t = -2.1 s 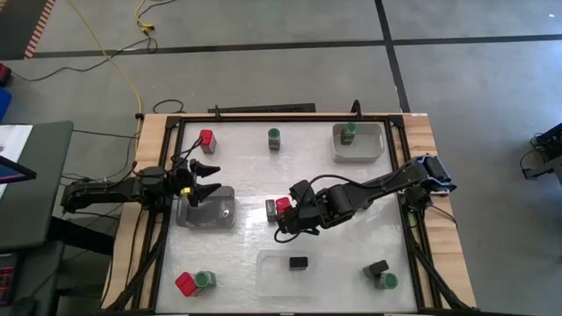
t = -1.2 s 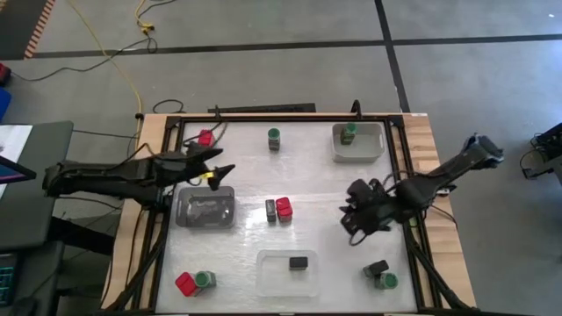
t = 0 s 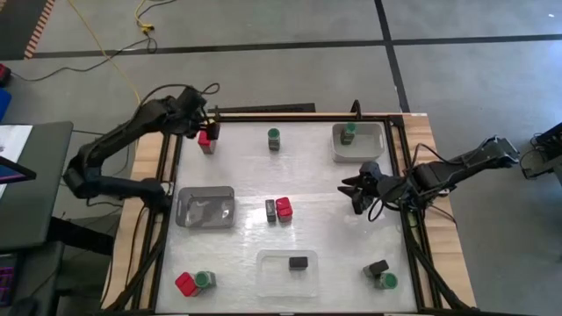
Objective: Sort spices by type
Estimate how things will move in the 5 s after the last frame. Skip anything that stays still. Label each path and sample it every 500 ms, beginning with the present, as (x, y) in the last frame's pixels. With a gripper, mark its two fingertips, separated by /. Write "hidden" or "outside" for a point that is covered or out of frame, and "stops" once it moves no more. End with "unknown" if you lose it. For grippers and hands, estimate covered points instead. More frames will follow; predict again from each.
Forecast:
red-lidded spice jar: (207, 142) (207, 142) (207, 142) (205, 141) (212, 149) (223, 170) (222, 186) (216, 193) (216, 200) (219, 203) (220, 205)
robot's left gripper: (197, 130)/(216, 133) (200, 134)/(218, 138) (200, 135)/(214, 139) (200, 135)/(210, 137) (204, 142)/(213, 147) (228, 169)/(234, 177) (218, 184)/(223, 194) (209, 187)/(211, 198) (210, 192)/(211, 204) (213, 193)/(213, 205) (215, 193)/(215, 206)

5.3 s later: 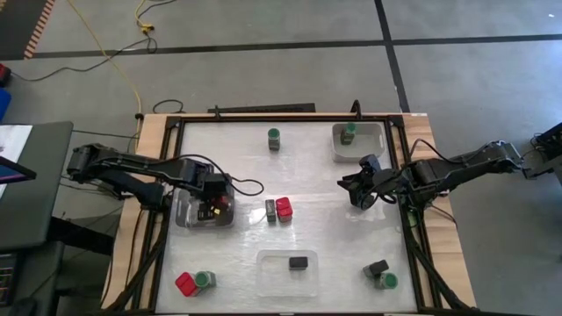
red-lidded spice jar: (221, 205) (209, 205) (203, 205) (199, 205) (199, 205) (199, 205) (199, 204) (198, 202) stops
robot's left gripper: (216, 191)/(216, 204) (206, 190)/(206, 204) (202, 192)/(202, 206) (200, 192)/(200, 206) (199, 189)/(199, 203) (198, 191)/(198, 204) (198, 189)/(199, 203) (199, 187)/(200, 201) (198, 187)/(200, 202) (195, 185)/(197, 202) (212, 181)/(217, 198)

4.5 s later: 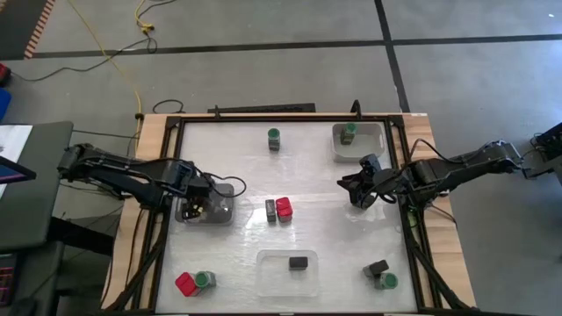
robot's left gripper: (195, 185)/(197, 202) (212, 181)/(217, 198) (246, 188)/(255, 204) (267, 195)/(283, 203) (258, 205)/(277, 207) (262, 205)/(280, 206) (262, 209)/(279, 210) (260, 210)/(278, 211) (260, 208)/(277, 209) stops
robot's right gripper: (336, 182)/(342, 178) (337, 182)/(342, 178) (345, 195)/(350, 190) (355, 206)/(359, 198) stops

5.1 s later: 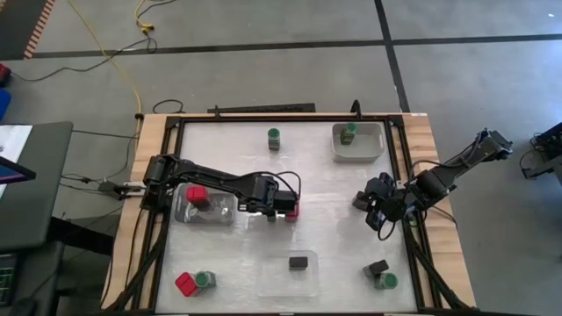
robot's left gripper: (264, 207)/(279, 207) (268, 208)/(275, 209) (267, 209)/(274, 212) (274, 215)/(279, 222) (272, 253)/(273, 263) (275, 262)/(275, 271) (277, 262)/(276, 271) stops

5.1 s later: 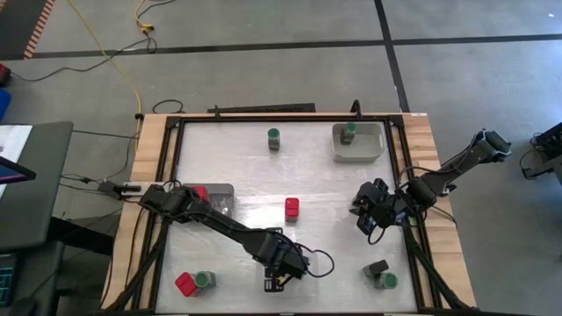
robot's left gripper: (278, 259)/(278, 269) (277, 256)/(277, 270) (273, 252)/(274, 266) (265, 244)/(265, 259) (261, 245)/(260, 260) (259, 217)/(262, 232) (250, 198)/(254, 210) (247, 187)/(251, 199) (241, 179)/(245, 191) stops
robot's right gripper: (349, 211)/(353, 203) (349, 211)/(353, 203) (349, 211)/(353, 203) (346, 212)/(350, 205) (342, 209)/(347, 201) (339, 209)/(346, 197) (334, 196)/(343, 184) (333, 193)/(342, 182) (349, 196)/(365, 189) (363, 212)/(380, 209) (366, 224)/(384, 223)

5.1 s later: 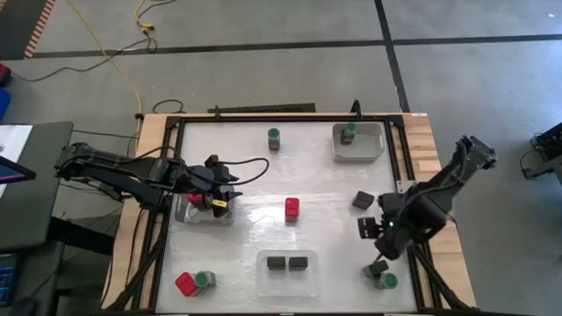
robot's right gripper: (369, 231)/(386, 229) (382, 268)/(399, 263) (385, 280)/(403, 273) (379, 290)/(401, 282) (376, 289)/(399, 283) (381, 283)/(398, 278) (386, 287)/(399, 283) (390, 269)/(402, 262) (362, 234)/(363, 220) (350, 214)/(338, 207) (349, 207)/(337, 203)

